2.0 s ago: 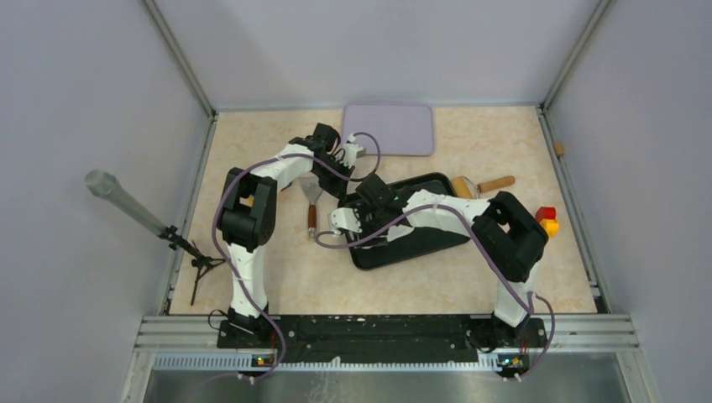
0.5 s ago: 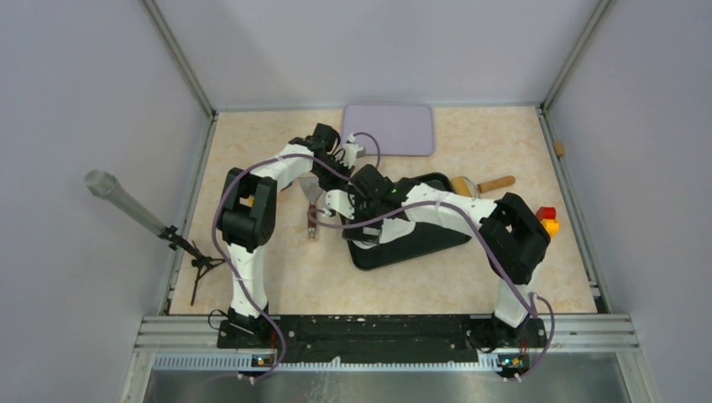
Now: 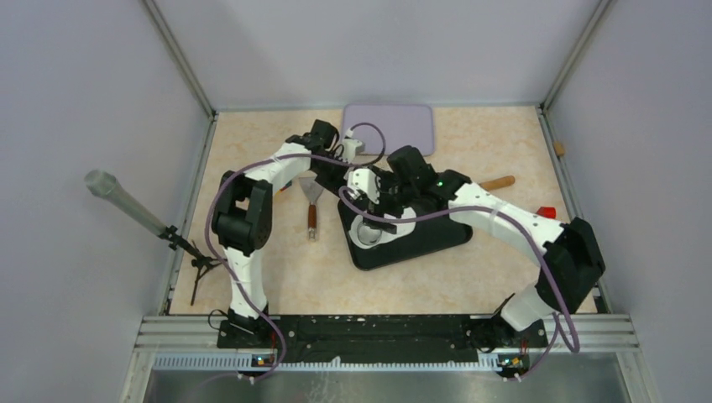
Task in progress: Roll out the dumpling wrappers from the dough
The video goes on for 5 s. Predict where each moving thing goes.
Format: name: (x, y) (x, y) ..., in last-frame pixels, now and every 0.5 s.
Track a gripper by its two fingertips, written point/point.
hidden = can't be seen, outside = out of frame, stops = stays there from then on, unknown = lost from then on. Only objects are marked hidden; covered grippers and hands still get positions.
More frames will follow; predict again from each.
metal scraper with wooden handle: (311, 205) (311, 205) (311, 205) (311, 206) (309, 181) (306, 140) (308, 152) (308, 147) (304, 147) (318, 149) (336, 180)
robot's left gripper: (336, 190)/(351, 200) (302, 183)/(322, 193) (301, 198)/(321, 204) (314, 206)/(315, 207) (314, 190)/(315, 191) (305, 127)/(307, 127) (312, 156)/(313, 155) (311, 148)/(312, 147) (310, 152)/(312, 149) (301, 136)/(319, 133) (279, 125)/(302, 161)
robot's right gripper: (371, 226)/(373, 195) (368, 221)/(368, 218) (371, 218)/(373, 207) (380, 196)/(388, 171) (382, 189)/(393, 161) (356, 180)/(367, 157) (326, 178)/(340, 160) (317, 198)/(329, 185) (325, 184)/(328, 181) (341, 172)/(343, 167) (371, 191)/(372, 187)

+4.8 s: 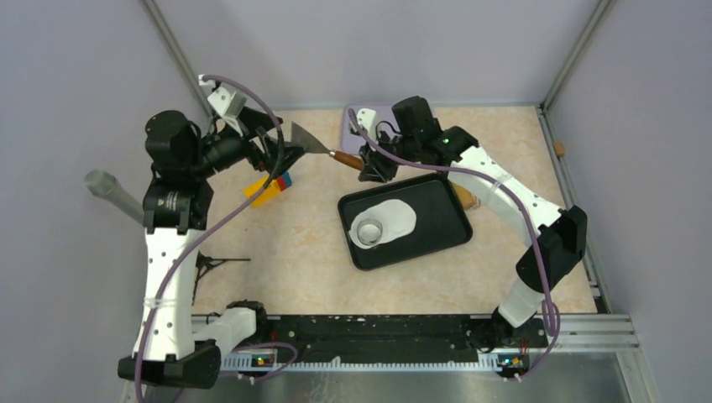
metal scraper with wooden handle: (327, 150) (342, 204) (340, 216) (338, 219) (337, 221) (339, 220) (358, 239) (371, 255) stops
robot's left gripper: (284, 119)/(308, 144) (304, 148)/(317, 183) (332, 190)/(339, 219) (338, 201)/(341, 223) (344, 223)/(344, 228) (343, 225)/(343, 225) (343, 210)/(343, 210) (340, 215)/(343, 228) (342, 241)/(344, 260) (344, 256)/(340, 281) (352, 258)/(348, 273)
robot's right gripper: (360, 176)/(362, 172) (374, 207)/(374, 203) (370, 214)/(369, 210) (370, 218)/(370, 214) (370, 218)/(369, 214) (368, 216)/(368, 211) (366, 205)/(364, 192) (375, 213)/(374, 201) (397, 231)/(396, 218) (399, 226)/(399, 212) (400, 225)/(399, 211)

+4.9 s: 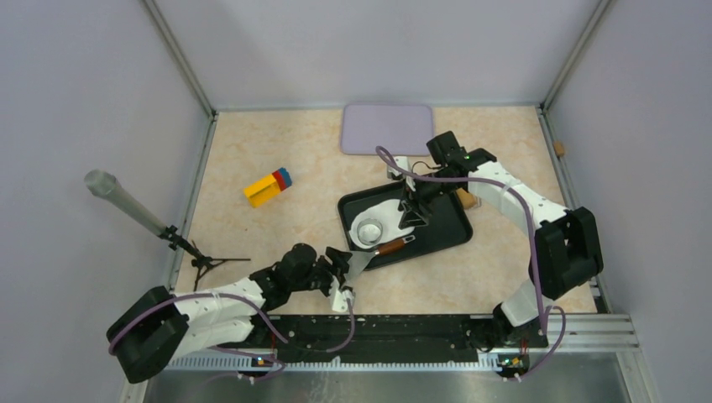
metal scraper with wooden handle: (370, 255) (374, 251) (373, 241) (359, 213) (349, 200) (345, 199) (342, 192) (337, 185) (330, 180) (327, 186) (333, 204)
robot's left gripper: (352, 256)/(347, 276) (354, 260)/(353, 262) (359, 245)/(359, 245) (366, 216)/(366, 216) (350, 184)/(350, 184) (347, 176)/(347, 176) (340, 172)/(340, 172) (331, 164)/(331, 164) (321, 155)/(321, 155) (303, 149)/(317, 157) (309, 154)/(323, 182)
robot's right gripper: (400, 226)/(399, 211) (400, 226)/(399, 211) (399, 225)/(399, 211) (427, 175)/(431, 165) (417, 184)/(417, 173) (386, 193)/(384, 177) (361, 204)/(359, 189) (349, 216)/(345, 203) (341, 212)/(339, 208) (347, 216)/(346, 214) (369, 216)/(369, 214)

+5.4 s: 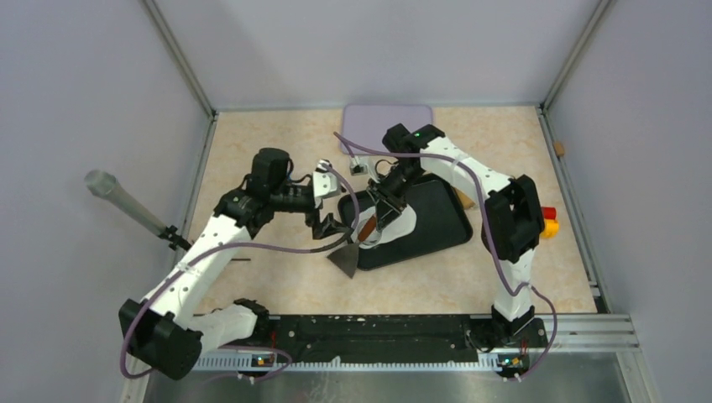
metal scraper with wooden handle: (356, 243) (355, 250) (352, 251) (350, 246) (351, 241) (350, 239) (350, 239) (377, 217) (400, 215) (398, 227) (392, 225)
robot's left gripper: (346, 192)/(350, 227) (351, 224)/(353, 253) (360, 239)/(357, 263) (361, 249)/(361, 252) (360, 239)/(360, 243) (359, 237)/(360, 241) (358, 236)/(359, 239) (339, 194)/(348, 217) (327, 180)/(348, 195) (333, 181)/(354, 194) (335, 190)/(355, 201)
robot's right gripper: (378, 229)/(378, 227) (377, 238)/(377, 236) (375, 237)/(375, 234) (373, 231)/(373, 228) (364, 230)/(364, 222) (357, 226)/(357, 219) (355, 226)/(355, 222) (374, 213)/(375, 209) (401, 209)/(401, 202) (394, 225)/(394, 218) (388, 226)/(387, 220)

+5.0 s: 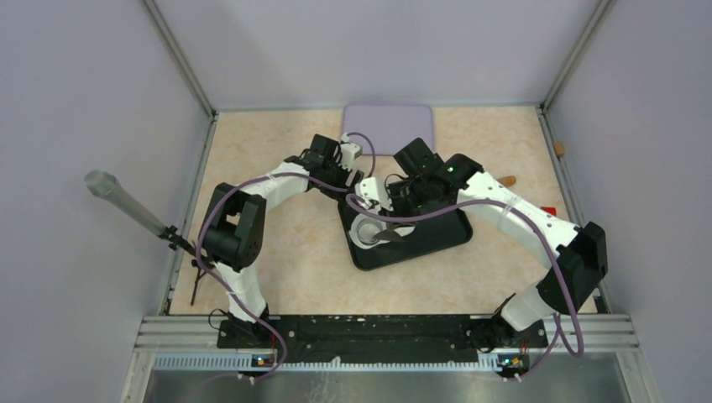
robot's left gripper: (336, 190)/(355, 201) (337, 195)/(355, 205) (341, 197)/(353, 203) (344, 198)/(351, 201) (345, 198)/(350, 201) (346, 199)/(348, 201) (345, 200)/(348, 201) (345, 200)/(348, 201) (347, 200)/(349, 201) stops
robot's right gripper: (388, 227)/(387, 220) (389, 226)/(387, 219) (390, 235)/(388, 228) (385, 234)/(384, 227) (385, 233)/(383, 227) (385, 235)/(383, 228) (389, 236)/(387, 229) (396, 234)/(395, 227) (404, 228)/(403, 221) (408, 220)/(407, 213) (410, 212)/(410, 205)

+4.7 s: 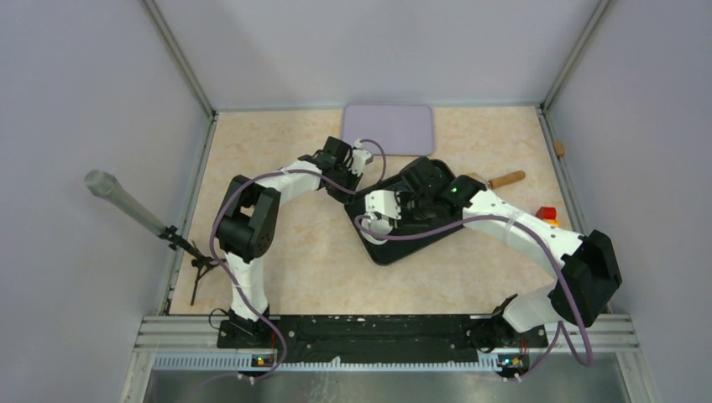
metal scraper with wooden handle: (393, 217) (393, 210) (390, 203) (387, 177) (396, 198) (405, 224) (393, 232) (396, 233) stops
robot's right gripper: (408, 218)/(407, 211) (410, 209)/(409, 202) (408, 199)/(408, 192) (410, 165)/(411, 158) (407, 187)/(408, 180) (413, 227)/(411, 220) (382, 234)/(381, 226) (386, 234)/(386, 227) (396, 239)/(396, 232) (394, 237)/(394, 230) (389, 238)/(389, 231)

